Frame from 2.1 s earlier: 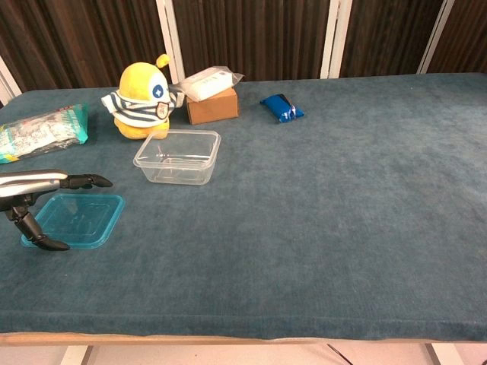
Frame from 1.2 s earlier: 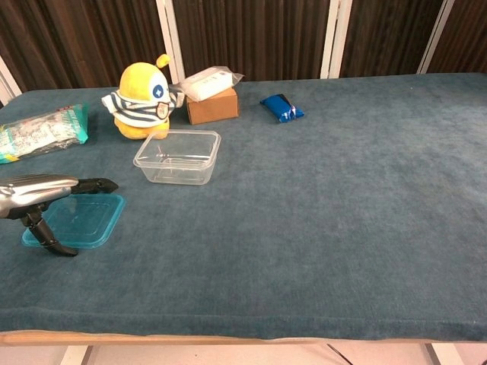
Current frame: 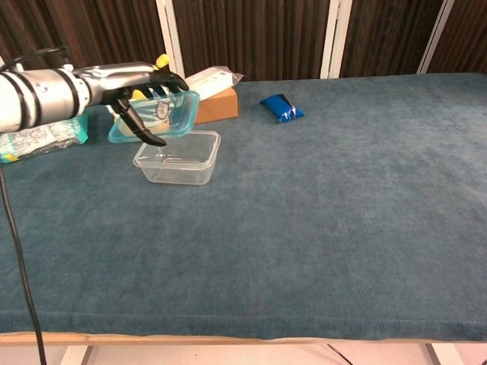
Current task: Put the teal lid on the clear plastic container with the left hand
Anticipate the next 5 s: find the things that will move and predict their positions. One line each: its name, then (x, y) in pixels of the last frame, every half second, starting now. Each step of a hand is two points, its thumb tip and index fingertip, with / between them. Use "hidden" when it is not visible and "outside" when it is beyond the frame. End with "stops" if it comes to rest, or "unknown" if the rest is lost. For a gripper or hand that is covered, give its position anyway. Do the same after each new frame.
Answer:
teal plastic lid: (154, 117) (187, 127) (176, 138) (172, 142) (173, 143) stops
left robot hand: (166, 144)/(188, 90) (199, 154)/(220, 105) (188, 164)/(210, 118) (183, 168)/(205, 123) (185, 169)/(206, 121) (185, 167)/(207, 115) (185, 164)/(206, 115) (182, 162)/(209, 110) (159, 161)/(169, 134) (139, 169)/(145, 147) (137, 174)/(140, 155)

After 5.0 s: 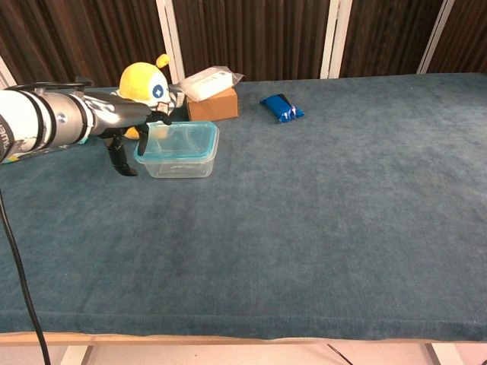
left robot hand: (137, 174)/(140, 155) (152, 169)/(159, 146) (189, 152)/(196, 139) (199, 163)/(207, 149) (202, 168)/(209, 153) (200, 149)/(208, 135) (192, 137)/(202, 123) (188, 142)/(200, 128) (189, 142)/(199, 133) (176, 138)/(184, 134) (154, 136)/(161, 134)

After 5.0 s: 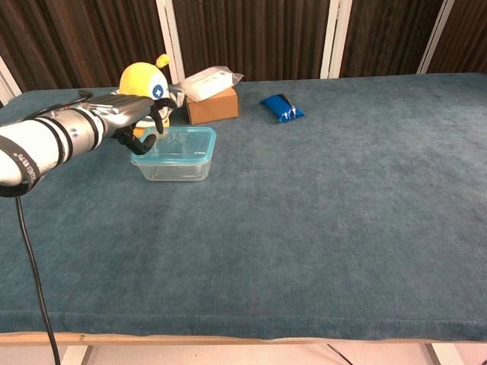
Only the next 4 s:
left robot hand: (154, 136)/(161, 134) (154, 139)/(161, 136) (158, 136)/(166, 137) (147, 149)/(156, 147) (148, 161)/(157, 159) (149, 165)/(158, 161) (147, 161)/(159, 144) (128, 138)/(156, 71) outside

